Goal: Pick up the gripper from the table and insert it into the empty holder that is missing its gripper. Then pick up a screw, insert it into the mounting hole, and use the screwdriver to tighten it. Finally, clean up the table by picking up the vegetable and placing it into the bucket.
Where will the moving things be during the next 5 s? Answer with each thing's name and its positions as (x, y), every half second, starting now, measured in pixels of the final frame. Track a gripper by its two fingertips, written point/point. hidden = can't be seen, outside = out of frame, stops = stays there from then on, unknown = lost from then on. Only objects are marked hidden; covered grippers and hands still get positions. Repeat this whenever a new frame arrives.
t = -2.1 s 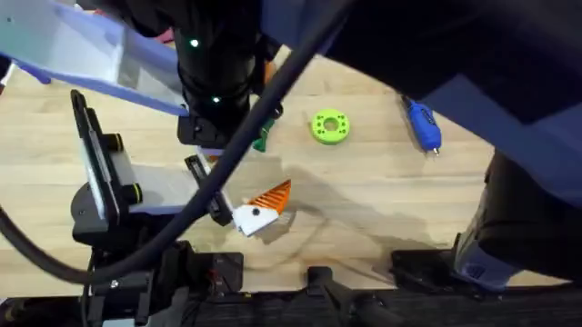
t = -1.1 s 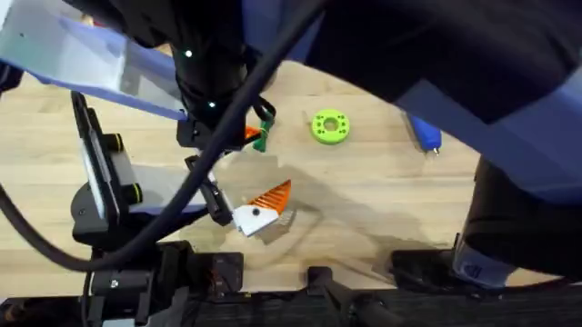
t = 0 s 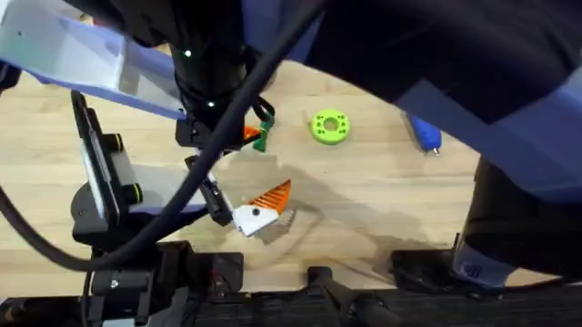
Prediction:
small black screw: hidden hidden hidden (216, 140) (216, 140) (216, 140) (216, 140) (216, 140) (216, 140) (222, 150) (229, 162)
left gripper: (262, 133)/(290, 180) (262, 133)/(290, 180) (262, 134)/(290, 181) (262, 134)/(290, 182) (263, 134)/(290, 181) (263, 134)/(290, 181) (263, 134)/(290, 181) (263, 134)/(290, 181) (263, 134)/(290, 181) (268, 142)/(285, 171) (273, 152)/(278, 159)
right gripper: (216, 142)/(216, 138) (214, 158)/(218, 122) (214, 166)/(222, 99) (222, 124)/(254, 67) (320, 102)/(361, 60) (360, 97)/(409, 68) (384, 96)/(441, 80) (409, 95)/(473, 91) (414, 94)/(479, 94) (412, 90)/(474, 87) (409, 85)/(469, 79)

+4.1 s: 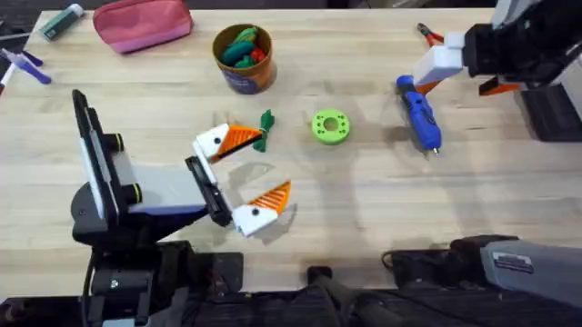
blue electric screwdriver: (419, 114) (419, 114) (419, 114) (419, 114) (419, 114) (419, 114) (419, 114) (419, 114) (418, 114) (418, 114) (420, 49)
small black screw: (216, 140) (223, 152) (230, 164) stops
left gripper: (263, 134)/(290, 181) (269, 144)/(283, 169) (275, 154)/(276, 156) stops
right gripper: (414, 94)/(479, 94) (411, 89)/(473, 85) (408, 84)/(467, 77) (403, 95)/(453, 87) (397, 105)/(439, 97) (394, 110)/(433, 102) (392, 113)/(431, 105) (394, 113)/(426, 106) (405, 113)/(426, 109) (405, 113)/(426, 109) (403, 32)/(421, 29)

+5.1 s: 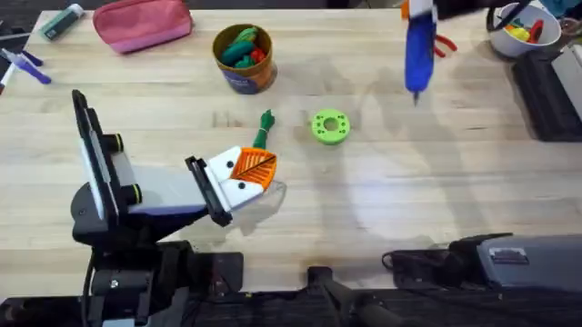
blue electric screwdriver: (420, 36) (356, 25) (291, 14) (237, 7) (235, 19) (258, 26) (215, 44) (197, 60) (190, 67) (185, 72) (183, 73)
right gripper: (403, 15)/(420, 13) outside outside outside outside (235, 4)/(242, 0) (182, 26)/(188, 5) (172, 65)/(181, 33) (168, 81)/(178, 43) (166, 91)/(176, 49) (166, 93)/(176, 51)

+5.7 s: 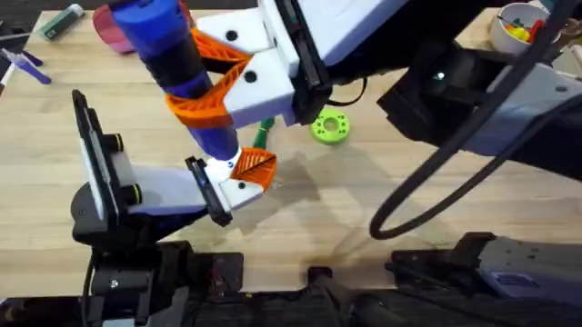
blue electric screwdriver: (183, 74) (181, 75) (179, 79) (181, 83) (182, 84) (182, 84) (182, 85) (182, 86) (182, 88) (181, 88) (184, 70)
right gripper: (166, 94)/(176, 52) (165, 97)/(174, 55) (162, 102)/(171, 59) (164, 106)/(172, 63) (165, 107)/(173, 64) (166, 107)/(173, 64) (166, 108)/(173, 65) (165, 109)/(173, 66) (165, 109)/(173, 68) (164, 111)/(172, 68) (166, 89)/(174, 48)

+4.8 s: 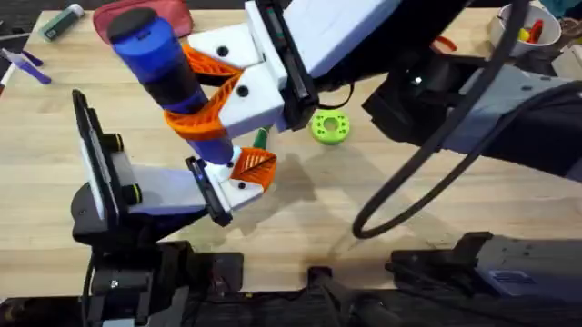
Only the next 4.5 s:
blue electric screwdriver: (179, 87) (191, 51) (256, 49) (341, 61) (413, 73) (397, 90) (387, 101) stops
small black screw: (230, 164) (230, 164) (230, 164) (230, 164) (230, 164) (230, 164) (230, 164) (230, 164) (226, 156) (216, 140)
left gripper: (275, 154)/(276, 156) (275, 154)/(276, 156) (275, 154)/(276, 156) (275, 154)/(276, 156) (275, 154)/(276, 156) (275, 154)/(276, 156) (275, 154)/(276, 156) (275, 154)/(276, 156) (271, 147)/(281, 164) (263, 134)/(290, 181)
right gripper: (164, 112)/(171, 67) (169, 62)/(177, 25) (231, 58)/(240, 27) (313, 70)/(323, 46) (383, 83)/(393, 65) (373, 101)/(379, 83) (365, 112)/(372, 87) (361, 85)/(380, 47) (357, 35)/(387, 0) outside

